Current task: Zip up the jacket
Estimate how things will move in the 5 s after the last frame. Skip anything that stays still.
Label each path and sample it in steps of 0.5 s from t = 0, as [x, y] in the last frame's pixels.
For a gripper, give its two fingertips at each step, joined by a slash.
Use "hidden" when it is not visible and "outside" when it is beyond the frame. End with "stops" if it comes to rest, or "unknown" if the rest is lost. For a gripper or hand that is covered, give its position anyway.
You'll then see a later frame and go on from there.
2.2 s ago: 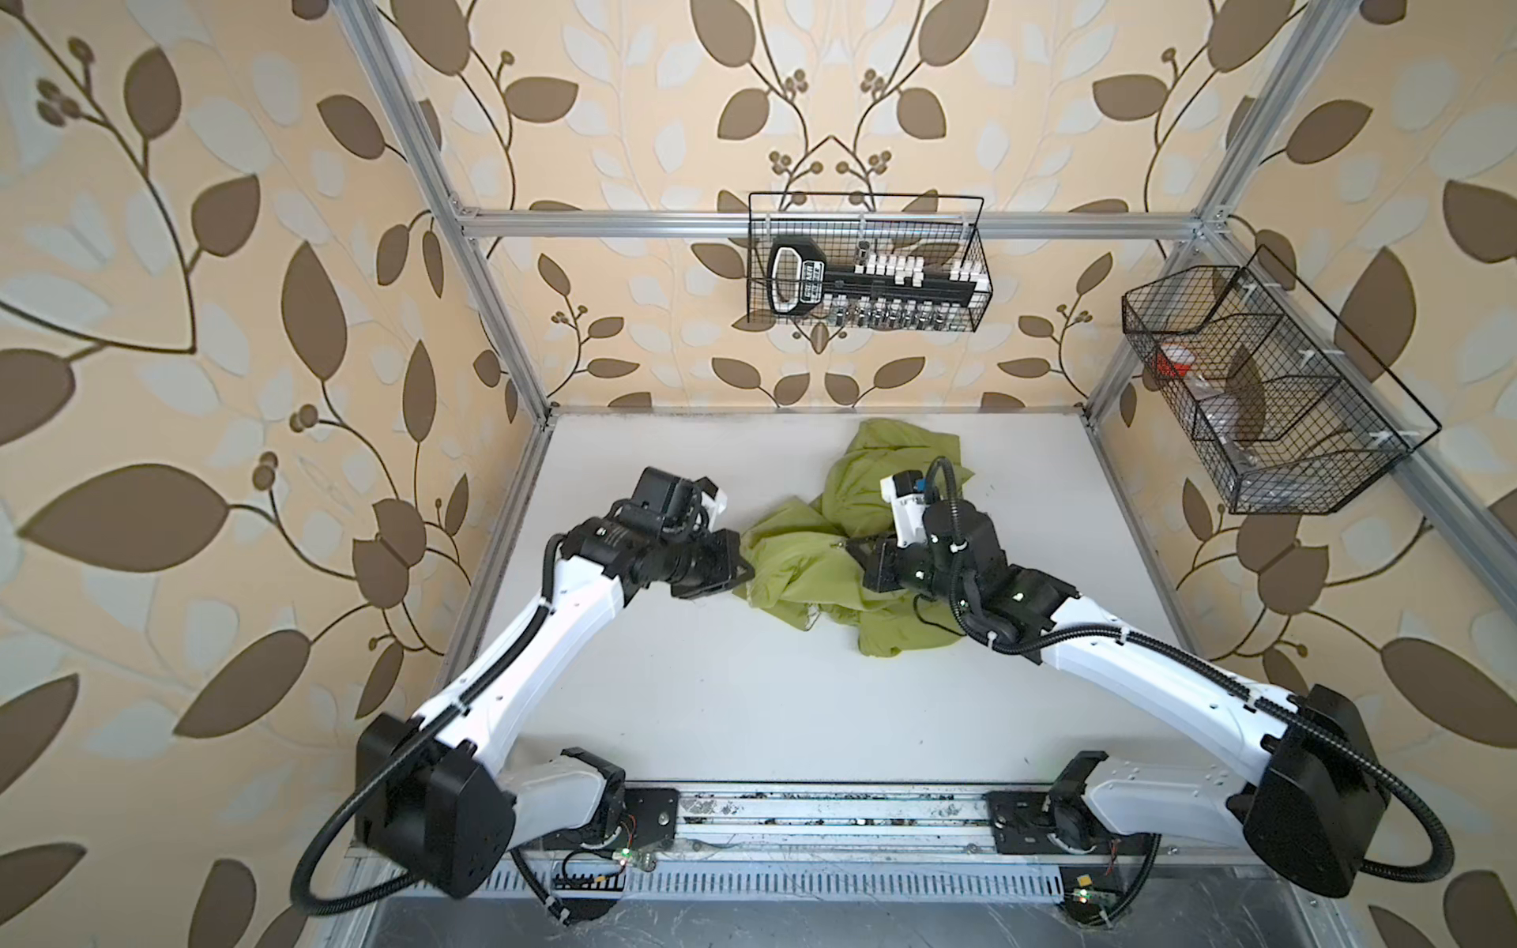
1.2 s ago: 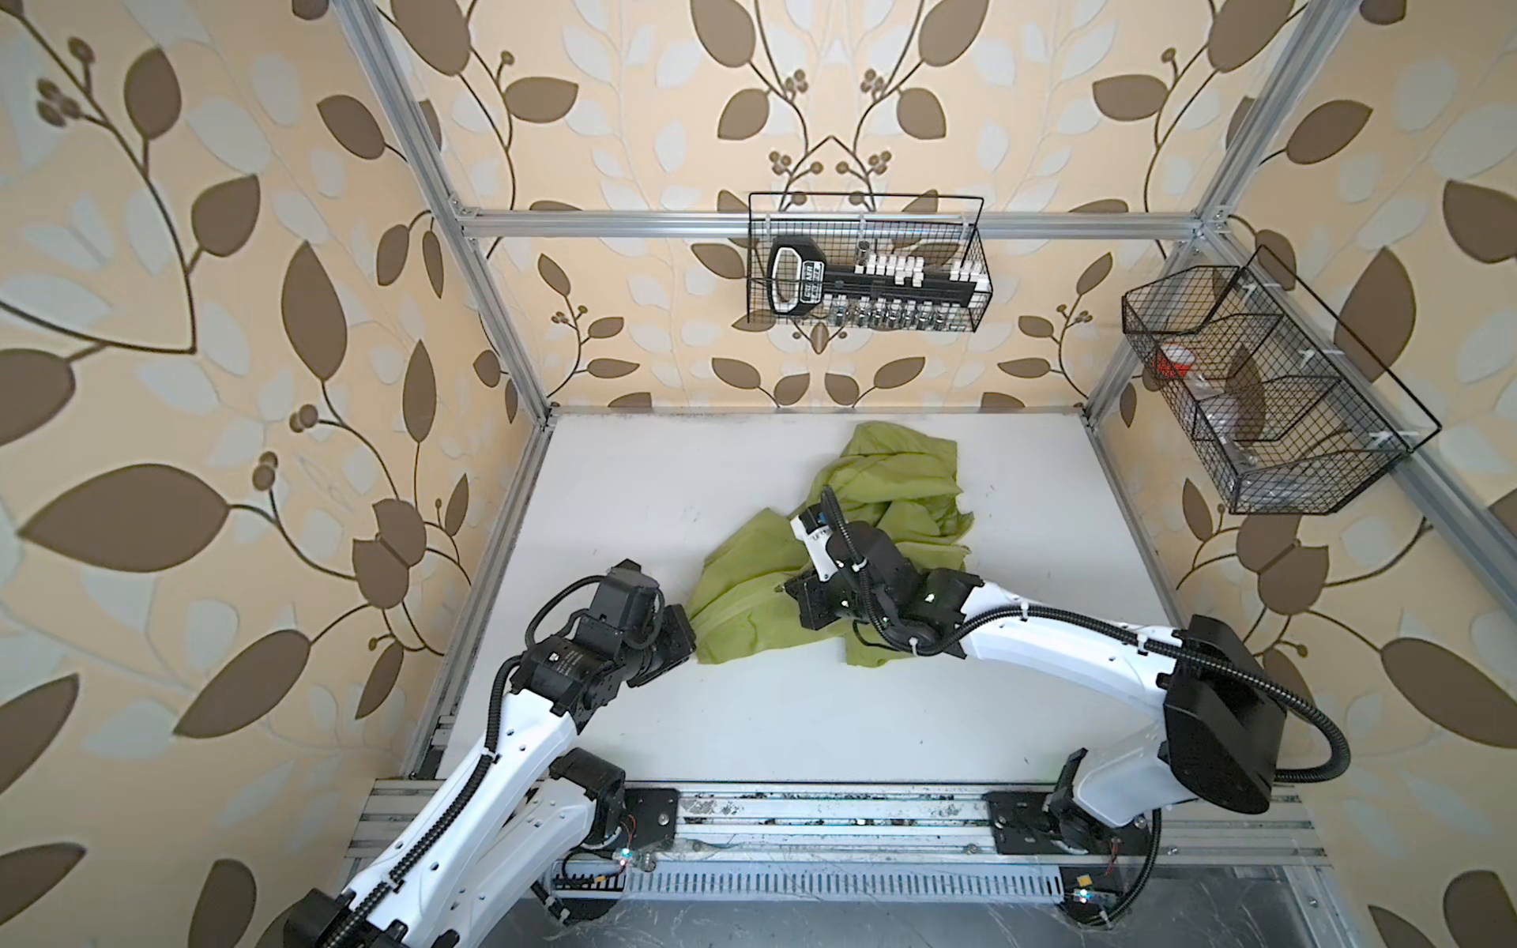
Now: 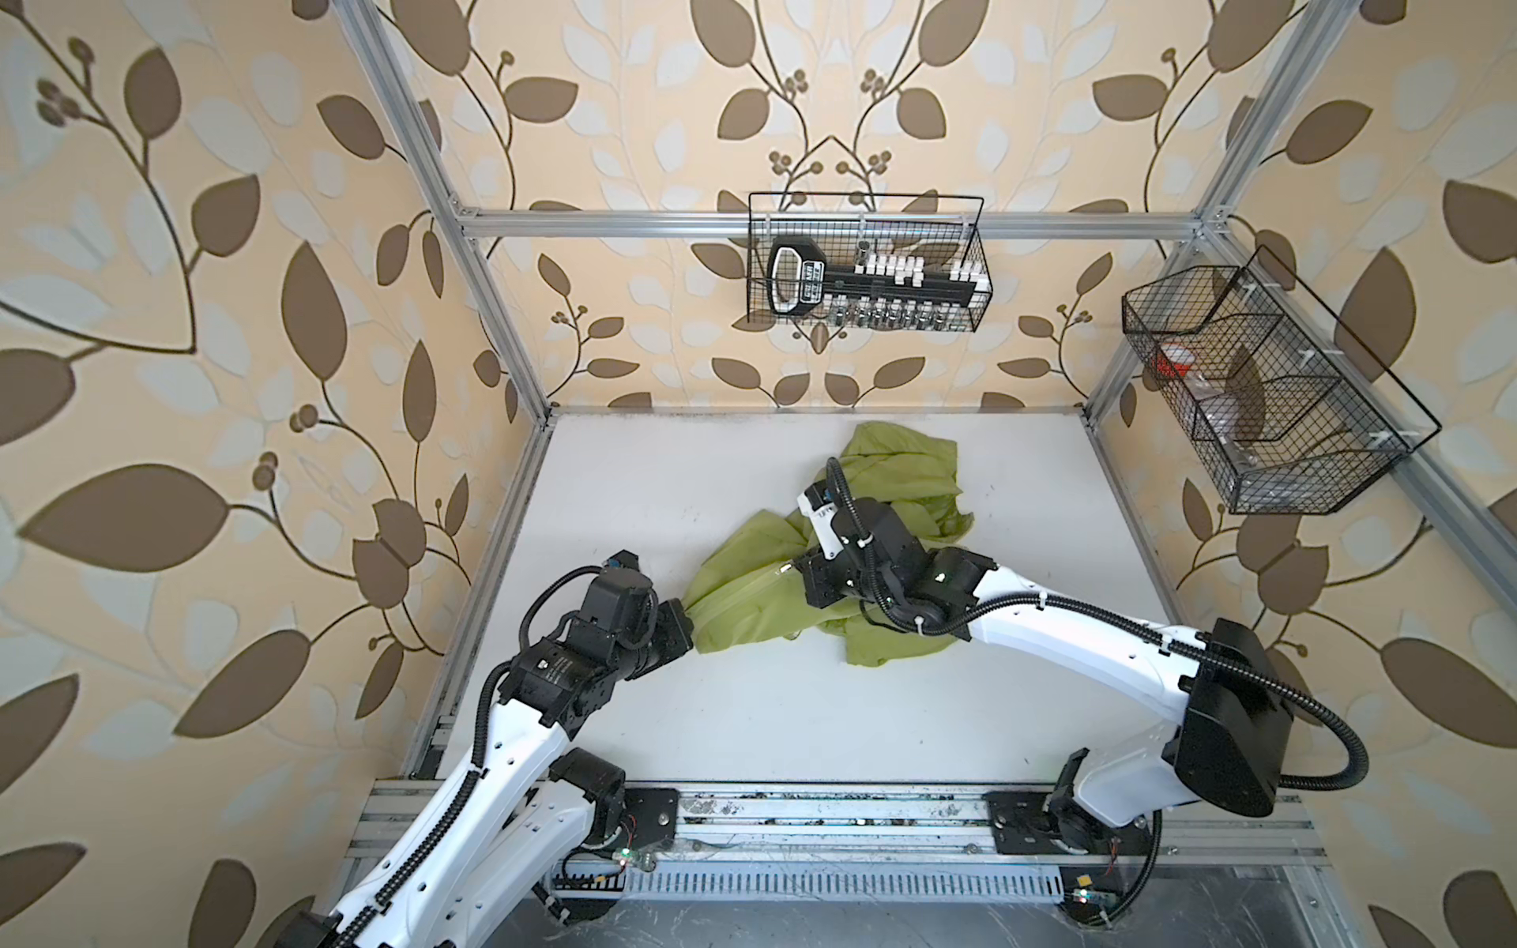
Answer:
robot's right gripper: [796, 561]/[798, 560] [800, 556]/[802, 555] [806, 552]/[807, 551] [810, 549]/[811, 548] [822, 538]/[824, 537] [828, 533]/[830, 533] [831, 533]/[832, 533] [834, 531]/[836, 531] [837, 529]/[839, 528] [850, 519]/[851, 519] [858, 515]/[859, 515]

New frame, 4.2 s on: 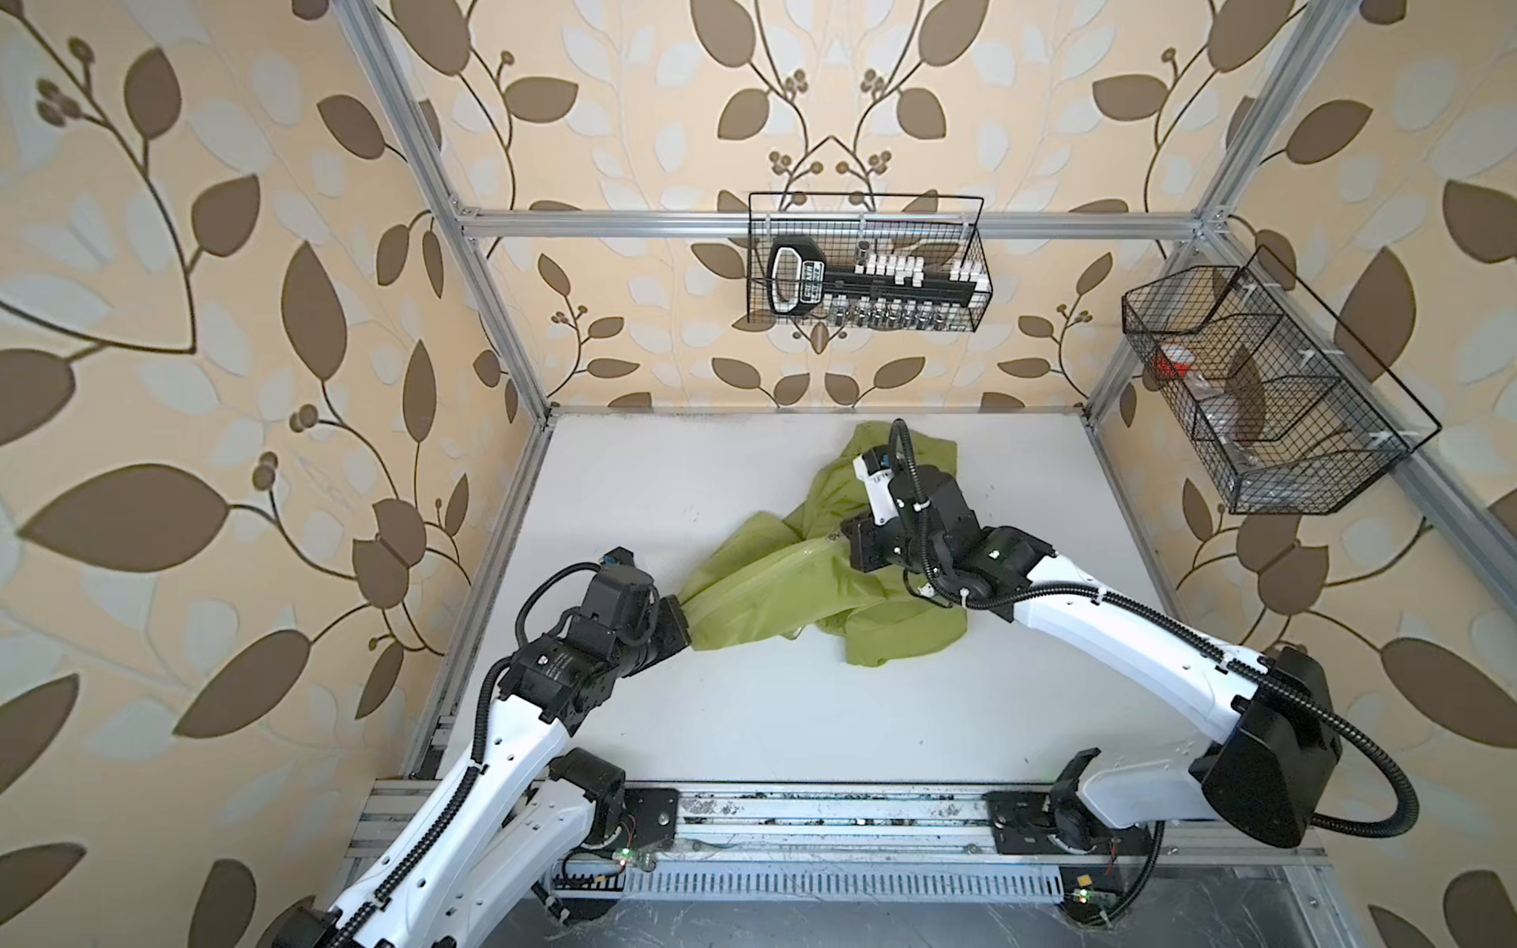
robot's left gripper: [682, 623]/[683, 622] [682, 624]/[683, 623] [680, 624]/[682, 623] [680, 624]/[681, 623] [680, 624]/[681, 623] [675, 621]/[676, 620] [662, 605]/[663, 604] stops
robot's right gripper: [843, 525]/[845, 525] [852, 518]/[854, 518] [861, 514]/[862, 513] [867, 511]/[868, 510] [872, 513]/[874, 513] [874, 519]/[875, 519] [871, 527]/[872, 526] [875, 523]/[877, 523] [886, 516]/[887, 516] stops

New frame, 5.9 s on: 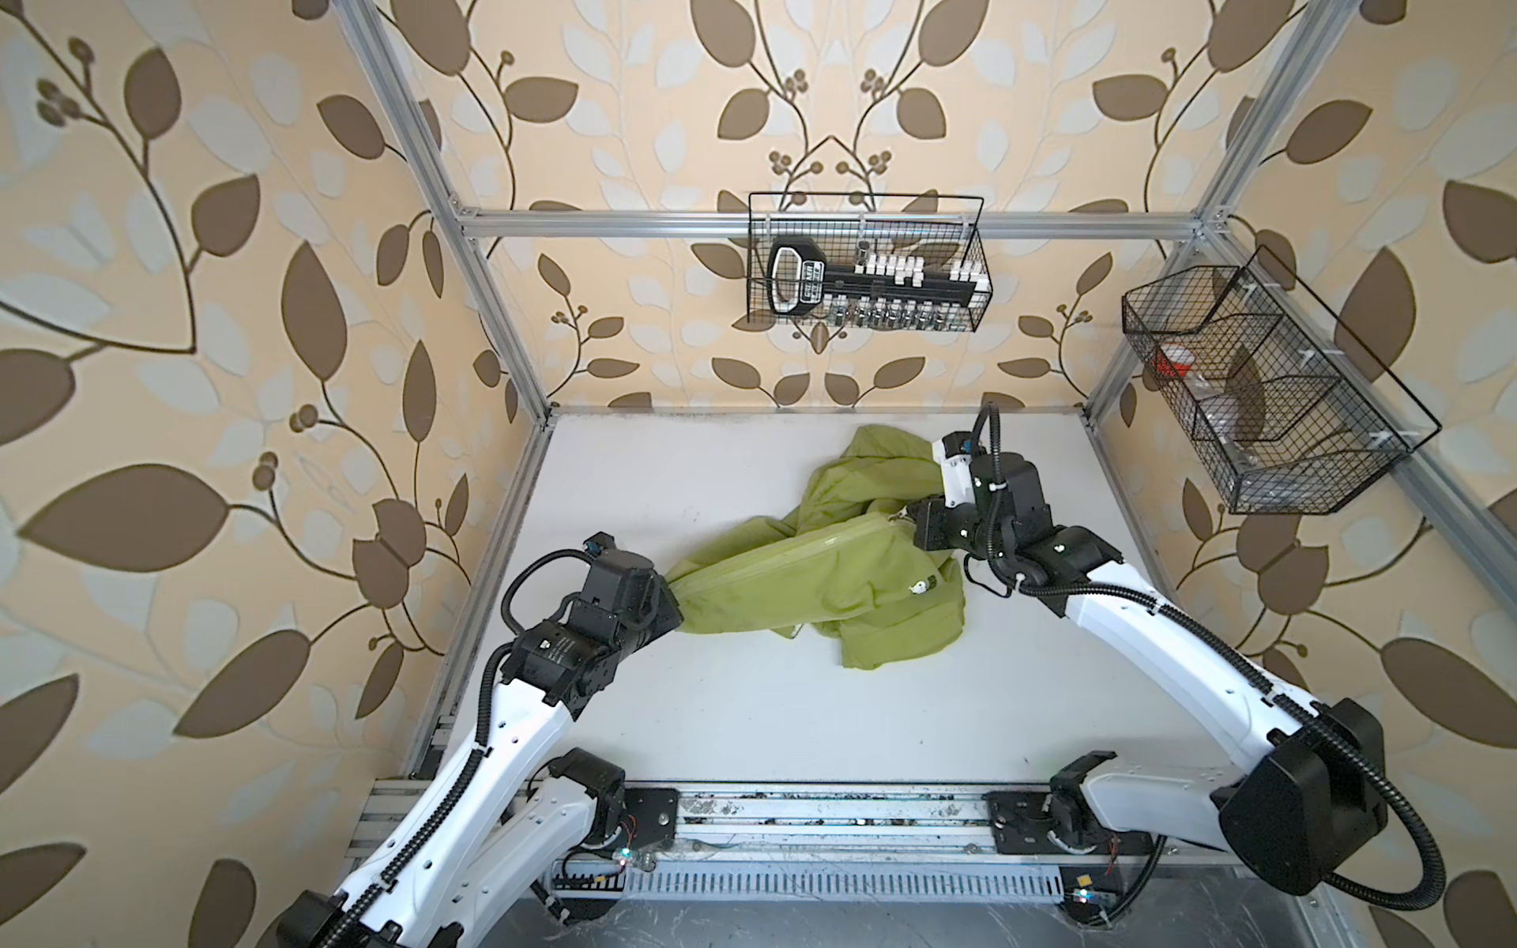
robot's left gripper: [663, 602]/[664, 601] [663, 602]/[664, 601] [661, 602]/[663, 601] [654, 597]/[655, 596] [644, 596]/[645, 596] [648, 614]/[649, 614] [649, 633]/[650, 633] [649, 643]/[650, 642] stops
robot's right gripper: [909, 506]/[911, 506] [913, 505]/[914, 505] [915, 505]/[917, 505] [913, 505]/[914, 505] [914, 501]/[915, 501] [882, 554]/[890, 555] [865, 581]/[890, 583] [853, 588]/[877, 591] [856, 574]/[882, 576] [863, 634]/[880, 635] [867, 595]/[887, 595]

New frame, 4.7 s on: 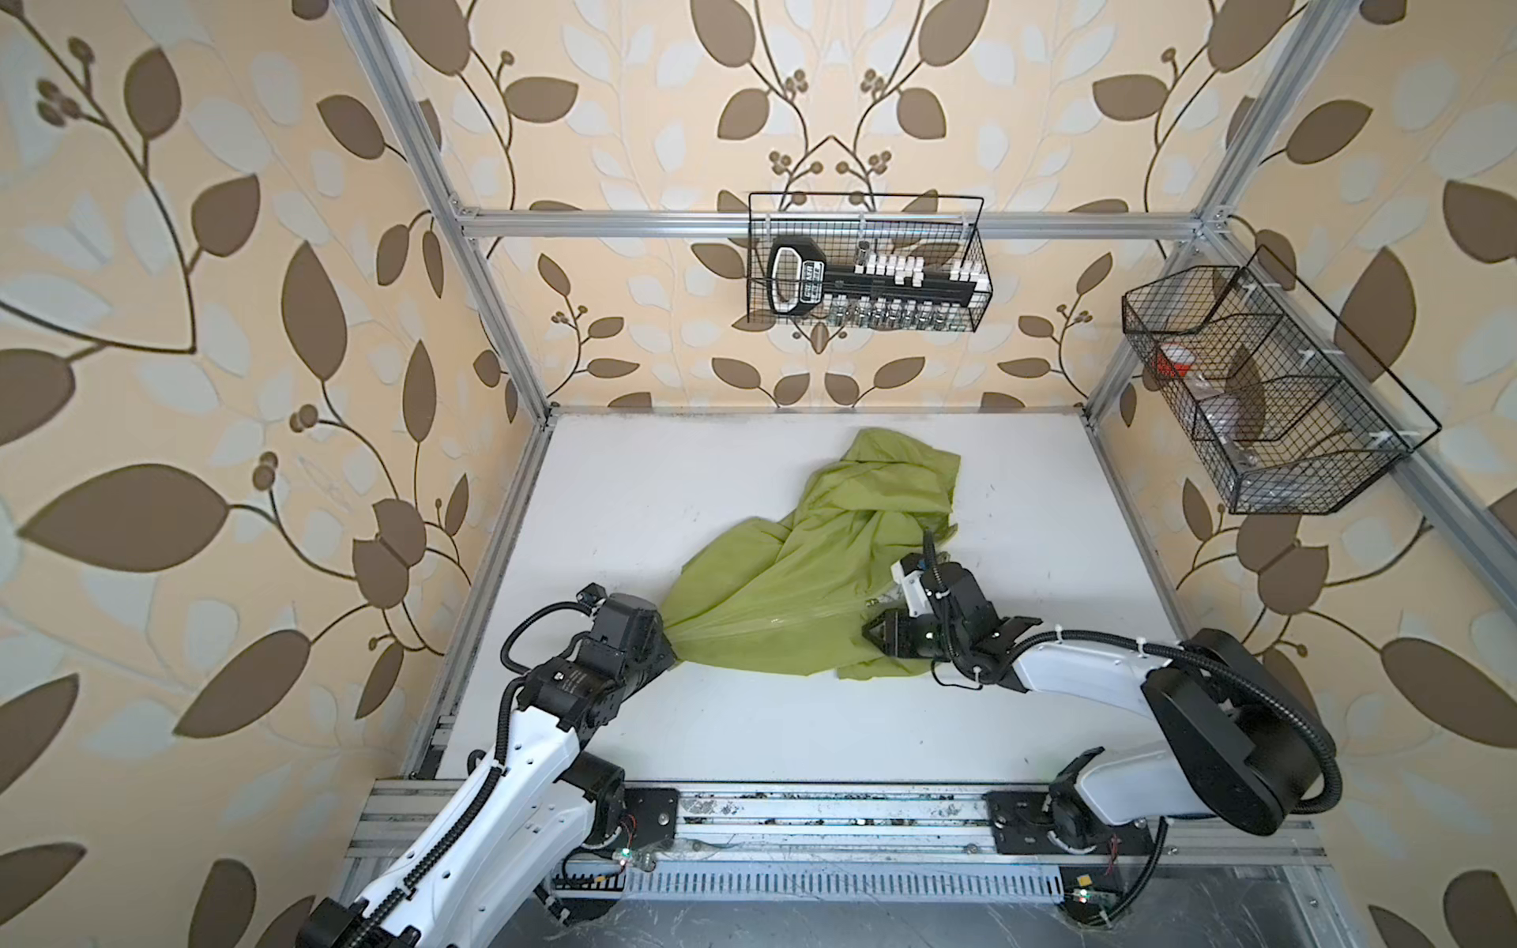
robot's right gripper: [864, 631]/[881, 632] [872, 583]/[894, 582] [860, 598]/[880, 595] [862, 601]/[880, 597] [868, 600]/[877, 597] [876, 593]/[880, 592] [875, 589]/[880, 588] [876, 590]/[881, 589] stops

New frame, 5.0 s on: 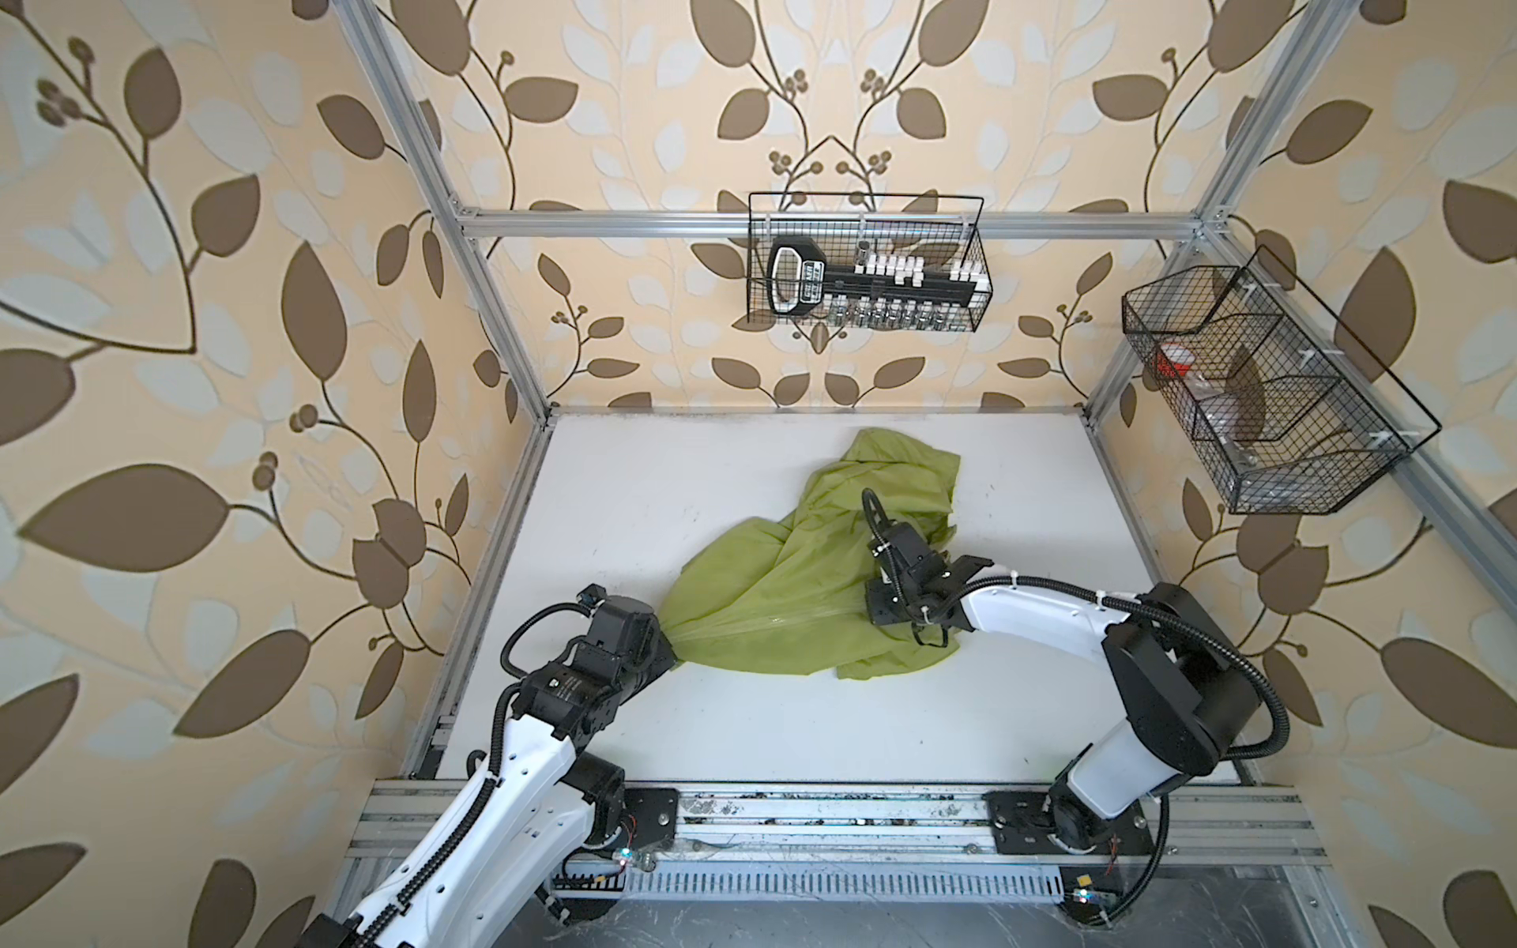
robot's left gripper: [656, 649]/[657, 648] [656, 649]/[657, 648] [656, 649]/[657, 648] [656, 649]/[657, 648] [656, 650]/[657, 649] [655, 652]/[656, 651] [655, 652]/[656, 651] [655, 652]/[656, 652] [655, 633]/[656, 632] [648, 603]/[649, 602] [638, 589]/[640, 588]
robot's right gripper: [874, 601]/[884, 600] [876, 605]/[889, 604] [882, 600]/[900, 599] [876, 605]/[893, 604] [873, 608]/[886, 609] [874, 605]/[882, 606] [873, 606]/[880, 607] [877, 605]/[879, 605] [887, 570]/[888, 570] [908, 551]/[909, 551] [928, 543]/[929, 543]

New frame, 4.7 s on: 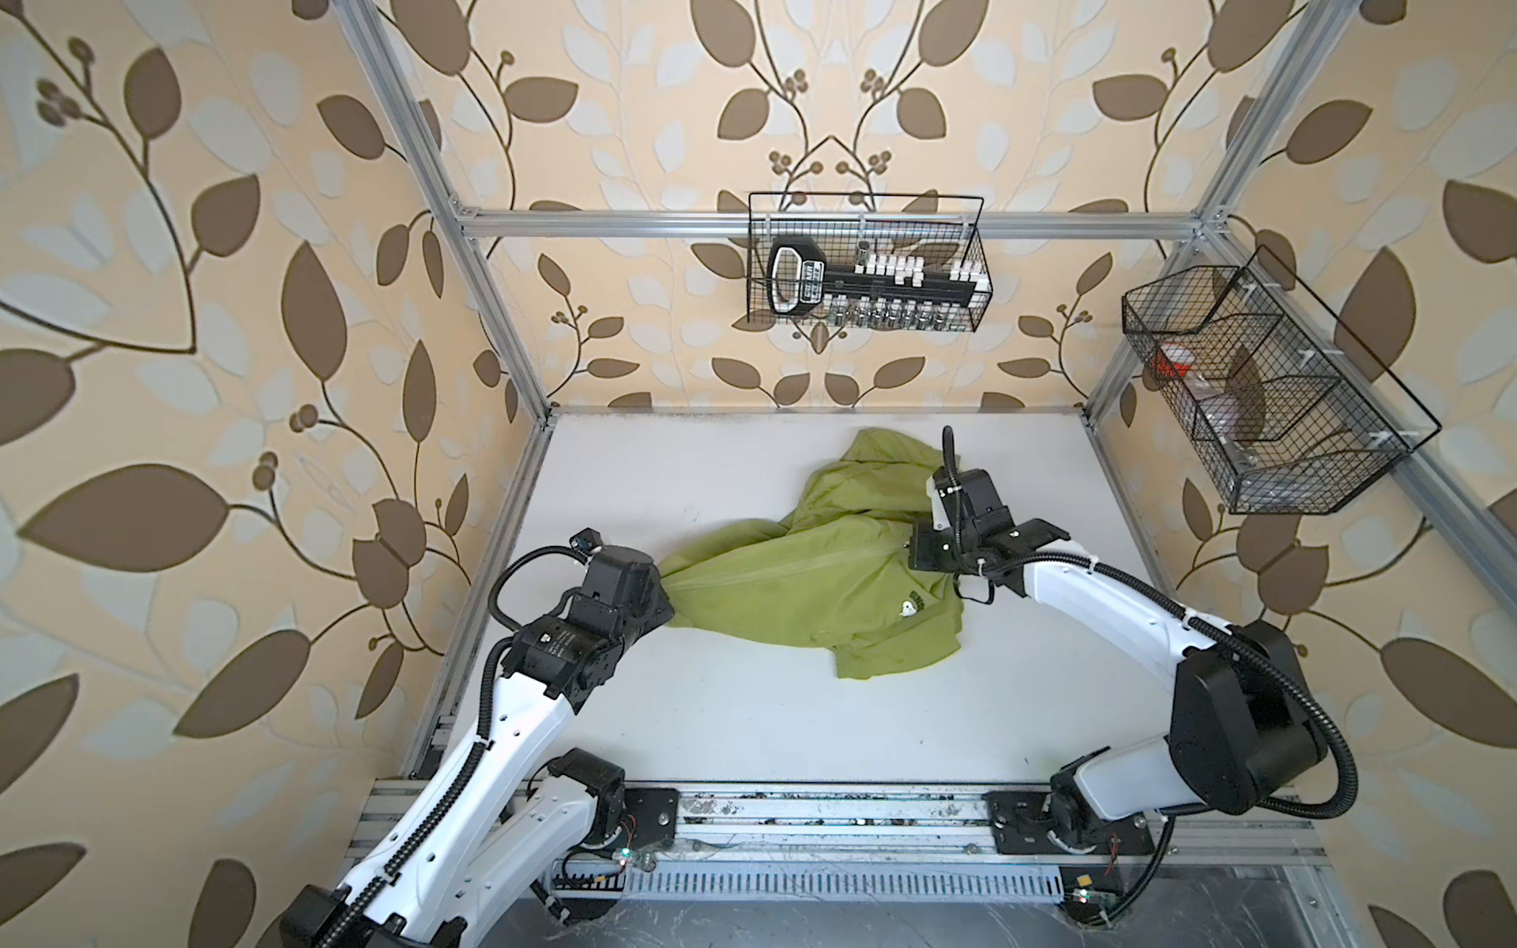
green jacket: [837, 564] [837, 563] [837, 562] [835, 562] [834, 562] [834, 560] [836, 542] [851, 505] [855, 507] [846, 524] [841, 526]
robot's left gripper: [645, 597]/[647, 596] [635, 582]/[636, 582] [625, 577]/[626, 576] [618, 575]/[620, 575] [613, 573]/[614, 572] [610, 570]/[611, 570] [625, 547]/[627, 547] [652, 417]/[654, 416] [640, 521]/[641, 520] [643, 550]/[647, 548] [567, 561]/[620, 520]
robot's right gripper: [915, 547]/[916, 547] [936, 539]/[937, 539] [943, 537]/[945, 538] [948, 535]/[949, 535] [960, 528]/[962, 529] [970, 520]/[972, 520] [978, 499]/[979, 500] [1006, 391]/[1007, 392] [997, 506]/[998, 507] [993, 547]/[999, 550] [1031, 519]/[1073, 539]

